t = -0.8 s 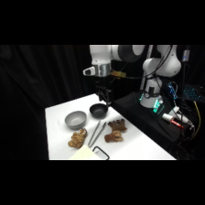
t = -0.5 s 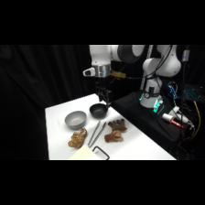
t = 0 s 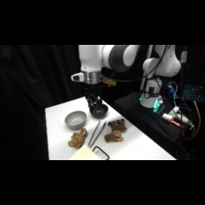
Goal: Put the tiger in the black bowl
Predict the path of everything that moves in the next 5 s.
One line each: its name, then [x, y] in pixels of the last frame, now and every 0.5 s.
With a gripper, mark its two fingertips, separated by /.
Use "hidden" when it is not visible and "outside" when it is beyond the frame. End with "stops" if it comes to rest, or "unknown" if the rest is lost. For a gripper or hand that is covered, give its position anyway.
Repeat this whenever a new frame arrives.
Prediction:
striped tiger plush toy: [78, 139] [78, 139] [78, 139] [78, 139] [78, 139] [77, 139] [75, 137] [75, 123] [77, 111] [89, 104] [97, 103]
gripper: [90, 106]/[97, 114] [81, 115]/[88, 125] [76, 124]/[83, 134] [74, 128]/[80, 138] [77, 133]/[83, 141] [79, 137]/[82, 141] [77, 137]/[78, 138] [73, 125]/[74, 127] [79, 112]/[80, 113] [90, 105]/[91, 106] [99, 104]/[100, 105]

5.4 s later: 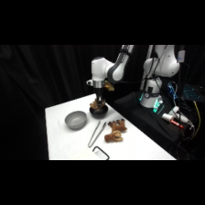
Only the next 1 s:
striped tiger plush toy: [98, 104] [98, 107] [98, 110]
gripper: [99, 105]/[99, 106] [98, 103]/[98, 107] [95, 97]/[97, 104]

